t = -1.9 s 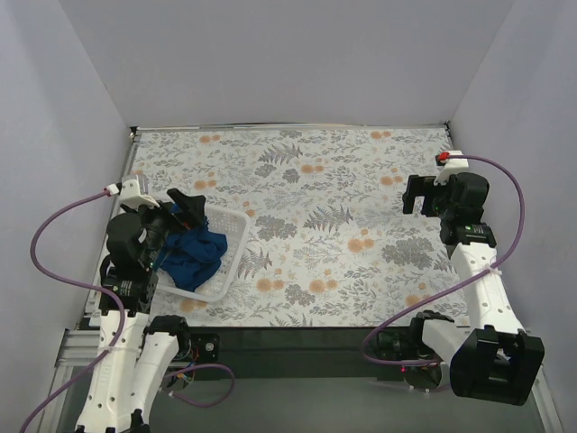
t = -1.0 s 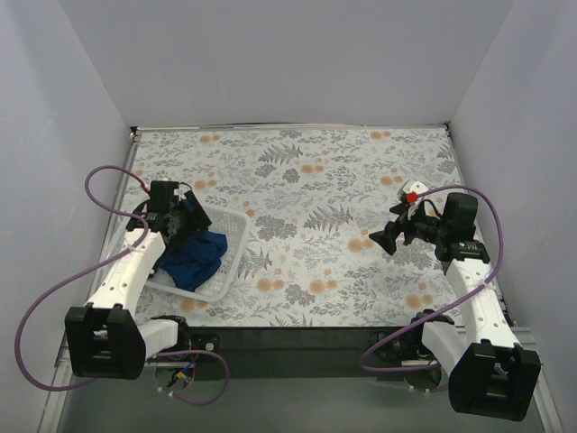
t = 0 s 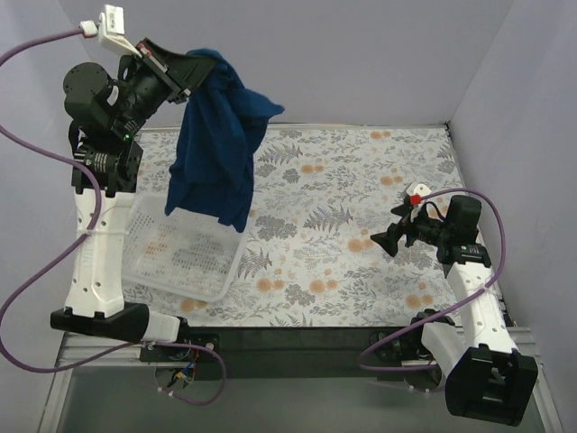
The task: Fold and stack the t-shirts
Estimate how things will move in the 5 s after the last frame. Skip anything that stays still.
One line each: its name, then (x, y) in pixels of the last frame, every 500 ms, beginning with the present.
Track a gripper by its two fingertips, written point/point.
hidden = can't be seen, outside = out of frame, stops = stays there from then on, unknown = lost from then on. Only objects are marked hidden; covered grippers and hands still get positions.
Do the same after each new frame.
blue Mickey Mouse t-shirt: (218, 143) (318, 128) (309, 205) (308, 210) stops
white plastic basket: (180, 247) (180, 247) (180, 247) (180, 247) (180, 247) (166, 225) (167, 183) (163, 158) stops
robot's left gripper: (217, 54)/(217, 54) (295, 36)/(295, 36) (288, 172)/(292, 157) (246, 201)/(256, 179) (223, 231)/(227, 200) (209, 214)/(209, 211) (215, 207)/(217, 206) (212, 181)/(215, 180) (199, 170)/(210, 167) (209, 142)/(232, 128) (281, 224)/(300, 216)
robot's right gripper: (372, 232)/(390, 210) (373, 232)/(392, 210) (375, 231)/(395, 210) (375, 231)/(395, 210) (375, 231)/(395, 210) (375, 231)/(395, 210) (376, 230)/(396, 208) (374, 231)/(394, 208) (374, 232)/(393, 210) (367, 238)/(382, 215) (363, 221)/(375, 208)

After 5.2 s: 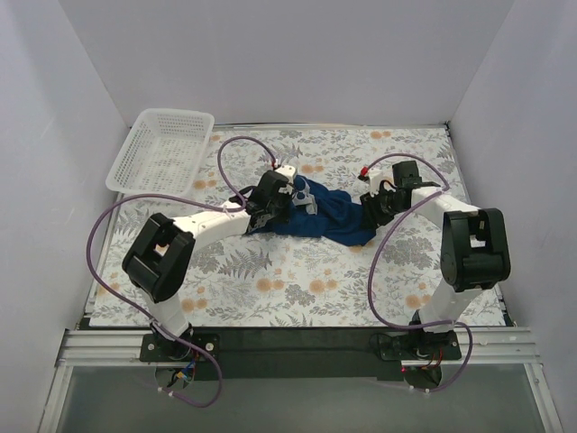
blue Mickey Mouse t-shirt: (308, 210) (320, 198) (323, 187) (323, 197) (329, 217) (316, 235) (313, 231) stops
robot's left gripper: (292, 216)/(293, 216) (270, 185)/(270, 185) (238, 180)/(239, 180) (254, 170)/(254, 170) (257, 209)/(257, 209) (264, 214)/(265, 214) (253, 208)/(253, 208) (247, 194)/(257, 176) (250, 248)/(257, 231) (259, 268)/(266, 251) (263, 260)/(266, 253)
robot's right gripper: (361, 225)/(367, 221) (391, 169)/(391, 169) (432, 130)/(432, 130) (430, 139)/(430, 139) (431, 166)/(431, 166) (418, 174)/(418, 174) (400, 186)/(400, 186) (388, 181)/(404, 177) (383, 204)/(399, 198) (381, 208)/(396, 202) (390, 204)/(406, 203)

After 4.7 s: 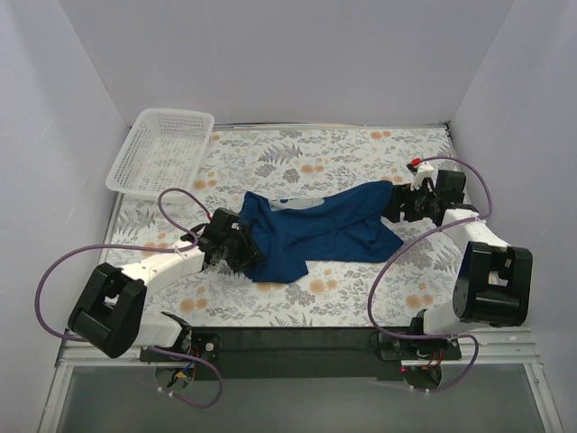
blue Mickey Mouse t-shirt: (311, 231) (311, 231) (311, 231) (314, 226) (308, 185) (311, 195) (315, 210) (319, 223) (319, 228) stops
robot's left gripper: (262, 263)/(266, 254) (265, 256)/(267, 251) (268, 249)/(268, 249) (255, 189)/(255, 189) (246, 94)/(246, 94) (219, 63)/(219, 63) (244, 241)/(244, 241) (240, 263)/(240, 260) (241, 221)/(244, 203) (264, 176)/(270, 163) (265, 170)/(265, 169)
robot's right gripper: (384, 210)/(400, 207) (393, 197)/(409, 198) (397, 197)/(397, 197) (415, 167)/(415, 167) (382, 101)/(382, 101) (473, 65)/(473, 65) (405, 229)/(405, 229) (407, 257)/(415, 249) (392, 217)/(408, 207) (388, 172)/(401, 172) (383, 168)/(390, 168)

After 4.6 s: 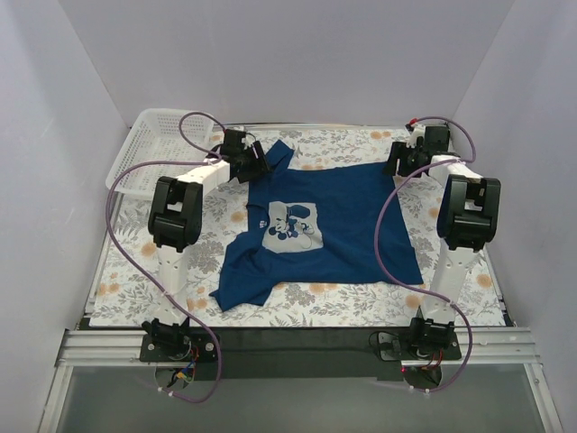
robot's left gripper: (264, 177)/(271, 165) (261, 174)/(261, 174) (237, 187)/(237, 187) (235, 221)/(237, 219) (226, 195)/(236, 182) (222, 199)/(231, 183) (234, 173)/(238, 163) (238, 165)/(242, 158) (241, 164)/(241, 164) (242, 154)/(242, 154) (243, 137)/(243, 137)
robot's right gripper: (384, 170)/(397, 171) (386, 171)/(386, 171) (414, 191)/(414, 191) (398, 196)/(411, 195) (387, 193)/(396, 192) (398, 200)/(398, 200) (404, 205)/(416, 204) (401, 179)/(412, 179) (400, 168)/(410, 170) (401, 171)/(406, 172) (402, 171)/(402, 171)

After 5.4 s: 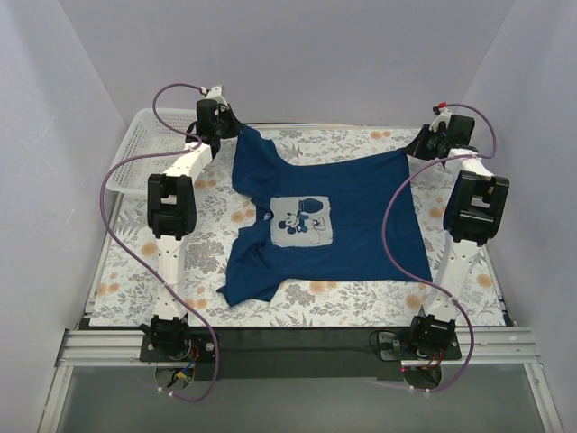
blue Mickey Mouse t-shirt: (325, 219) (324, 213) (323, 207) (315, 202) (297, 202) (304, 250) (310, 244) (317, 239) stops
robot's left gripper: (245, 123)/(245, 123) (243, 111)/(243, 111) (250, 100)/(250, 100) (226, 115)/(226, 115) (136, 123)/(136, 123) (219, 95)/(219, 95) (259, 153)/(259, 153) (257, 132)/(257, 132) (261, 138)/(261, 138) (260, 141)/(260, 141) (255, 154)/(255, 154)
robot's right gripper: (405, 148)/(405, 148) (408, 149)/(408, 149) (419, 149)/(419, 149) (429, 158)/(429, 158) (489, 115)/(489, 115) (450, 149)/(450, 149) (410, 187)/(410, 187) (413, 166)/(413, 166) (415, 164)/(415, 164) (412, 174)/(412, 174) (417, 174)/(417, 174)

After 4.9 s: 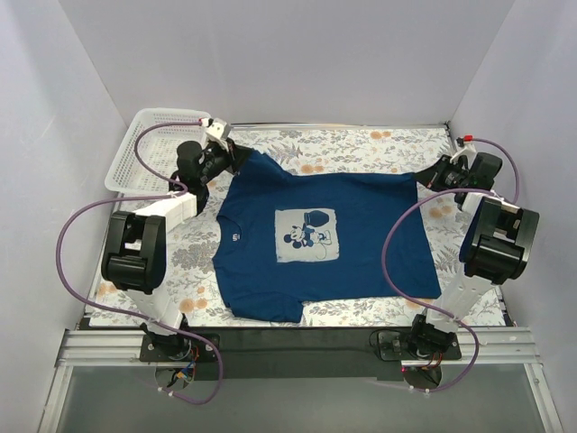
blue Mickey Mouse t-shirt: (319, 239) (320, 241) (321, 244) (322, 246) (322, 248) (323, 249) stops
robot's left gripper: (257, 153)/(257, 153) (250, 159)/(250, 159) (248, 169)/(248, 169) (247, 180)/(247, 180) (245, 184)/(245, 184) (245, 190)/(245, 190) (246, 197)/(246, 197) (245, 199)/(245, 199) (246, 204)/(246, 204) (234, 201)/(241, 198) (229, 216)/(237, 210)
robot's right gripper: (415, 174)/(415, 174) (422, 181)/(422, 181) (423, 183)/(423, 183) (424, 181)/(424, 181) (423, 181)/(423, 181) (421, 184)/(421, 184) (421, 183)/(421, 183) (420, 183)/(420, 183) (419, 186)/(420, 186) (427, 186)/(435, 186) (416, 188)/(424, 190)

